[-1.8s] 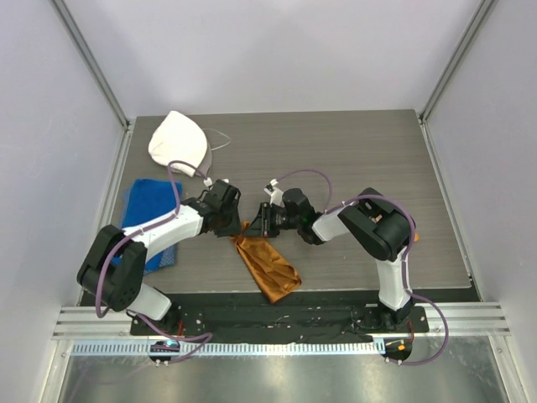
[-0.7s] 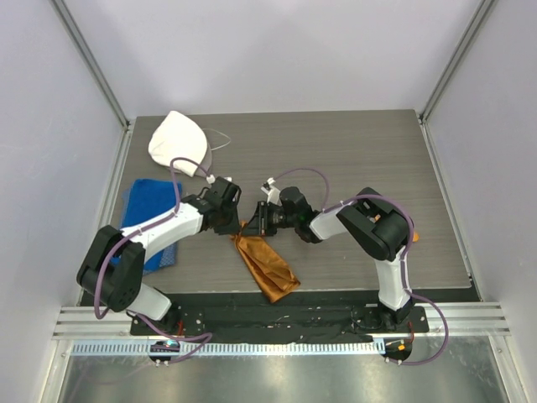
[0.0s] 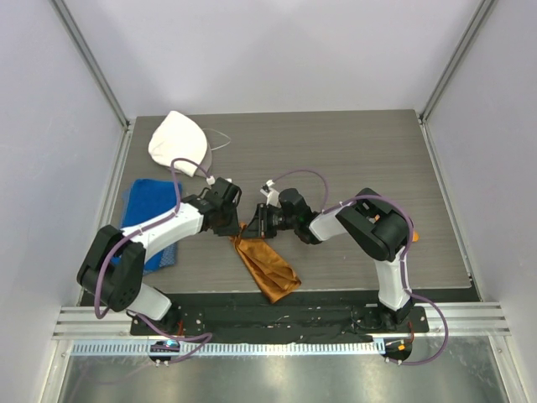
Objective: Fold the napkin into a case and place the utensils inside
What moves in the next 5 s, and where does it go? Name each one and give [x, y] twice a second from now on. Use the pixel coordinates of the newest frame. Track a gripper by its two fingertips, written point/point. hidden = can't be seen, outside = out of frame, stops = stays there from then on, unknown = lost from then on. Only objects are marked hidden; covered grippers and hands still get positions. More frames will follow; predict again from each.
robot's left gripper: [236, 233]/[238, 233] [236, 232]/[238, 232] [237, 233]/[237, 233] [239, 232]/[239, 232] [225, 233]/[226, 233] [221, 241]/[226, 240] [224, 242]/[229, 241] [227, 242]/[233, 241] [226, 237]/[230, 236] stops

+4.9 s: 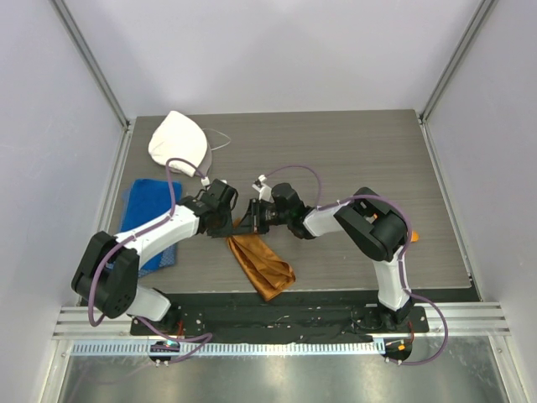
orange satin napkin: [261, 263] [258, 264] [257, 264] [258, 264] [257, 264] [257, 264] [256, 264] [254, 265] stops
robot's left gripper: [228, 235]/[229, 234] [231, 233]/[231, 233] [228, 235]/[228, 235] [218, 242]/[226, 240] [217, 241]/[223, 240] [223, 237]/[223, 237] [222, 235]/[222, 235] [221, 239]/[221, 239] [219, 242]/[219, 242] [220, 238]/[220, 238] [222, 237]/[222, 237]
robot's right gripper: [233, 233]/[234, 234] [232, 236]/[232, 236] [232, 238]/[233, 238] [233, 236]/[234, 236] [233, 236]/[234, 236] [229, 234]/[230, 234] [225, 241]/[226, 241] [222, 242]/[223, 242] [218, 243]/[219, 243] [216, 243]/[217, 243] [222, 243]/[223, 244]

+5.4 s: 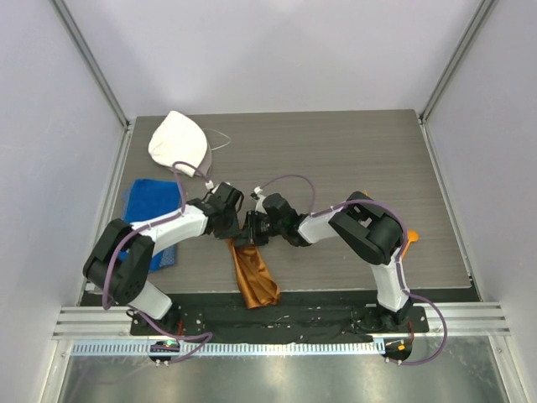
orange satin napkin: [253, 272] [253, 271] [251, 269] [252, 269] [252, 267] [252, 267] [252, 267] [250, 266] [248, 264] stops
robot's left gripper: [236, 236]/[236, 236] [231, 232]/[238, 231] [222, 230]/[230, 228] [224, 237]/[229, 236] [227, 238]/[232, 237] [229, 238]/[234, 237] [231, 234]/[231, 234] [232, 235]/[232, 235] [230, 238]/[230, 238] [222, 228]/[230, 226] [222, 227]/[229, 225]
robot's right gripper: [234, 246]/[235, 246] [236, 245]/[238, 245] [242, 243]/[245, 243] [239, 239]/[239, 239] [240, 236]/[241, 236] [240, 236]/[241, 236] [238, 235]/[239, 235] [232, 232]/[232, 232] [232, 225]/[233, 225] [235, 226]/[236, 226] [239, 229]/[240, 230]

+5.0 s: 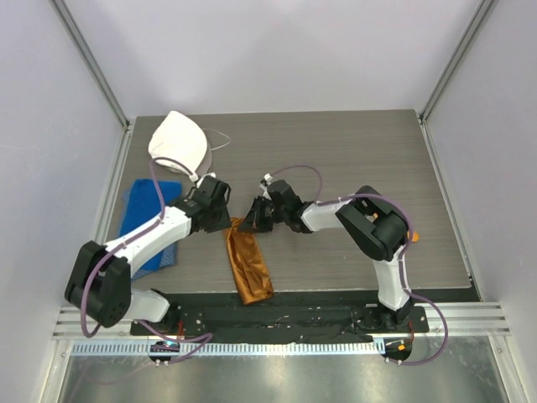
orange satin napkin: [248, 262] [248, 262] [256, 257] [262, 244] stops
robot's left gripper: [222, 227]/[229, 225] [216, 256]/[217, 255] [243, 256]/[244, 255] [253, 240]/[254, 240] [237, 258]/[242, 256] [242, 260]/[250, 256] [245, 265]/[253, 260] [245, 266]/[253, 262] [246, 265]/[254, 261] [252, 267]/[253, 267] [258, 271]/[259, 271]
robot's right gripper: [239, 229]/[240, 230] [260, 242]/[265, 241] [263, 248]/[268, 248] [271, 232]/[275, 232] [278, 236]/[287, 235] [267, 252]/[280, 248] [267, 263]/[280, 258] [264, 263]/[277, 257] [273, 259]/[274, 259] [268, 257]/[268, 257] [264, 262]/[264, 262]

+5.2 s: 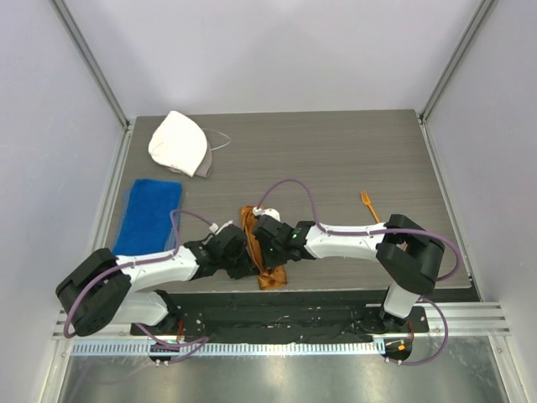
robot's left gripper: [258, 272]/[258, 272] [243, 247]/[246, 245] [254, 240]/[256, 238] [252, 241]/[253, 240] [250, 240]/[251, 240] [249, 240]/[251, 239] [248, 241]/[250, 240] [248, 241]/[250, 240] [239, 213]/[245, 211] [236, 213]/[240, 213] [237, 218]/[242, 217]
robot's right gripper: [266, 265]/[266, 264] [263, 266]/[263, 266] [261, 266]/[263, 266] [254, 267]/[266, 263] [251, 274]/[258, 273] [259, 241]/[267, 241] [253, 220]/[253, 220] [247, 217]/[247, 217] stops

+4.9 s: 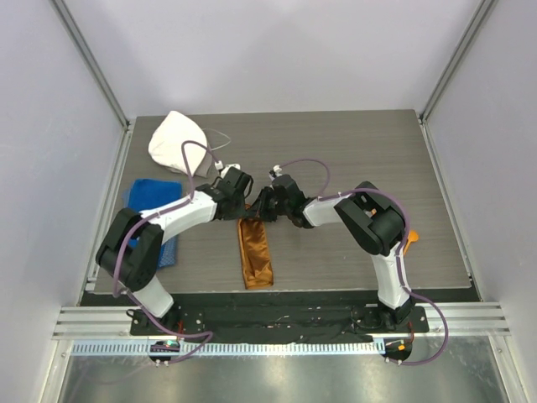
orange satin napkin: [255, 249] [255, 249] [263, 246] [269, 244] [268, 242] [265, 244] [261, 248] stops
robot's left gripper: [237, 215]/[242, 215] [239, 218]/[240, 218] [240, 225]/[240, 225] [235, 211]/[237, 210] [236, 211]/[237, 210] [239, 217]/[241, 216] [223, 195]/[228, 193] [206, 208]/[212, 205] [206, 211]/[211, 208] stops
robot's right gripper: [245, 216]/[246, 216] [245, 216]/[246, 216] [241, 217]/[242, 217] [243, 220]/[243, 220] [248, 219]/[248, 219] [251, 233]/[251, 233] [248, 240]/[255, 238] [241, 248]/[255, 241] [245, 248]/[260, 238] [244, 252]/[259, 241] [243, 250]/[252, 244]

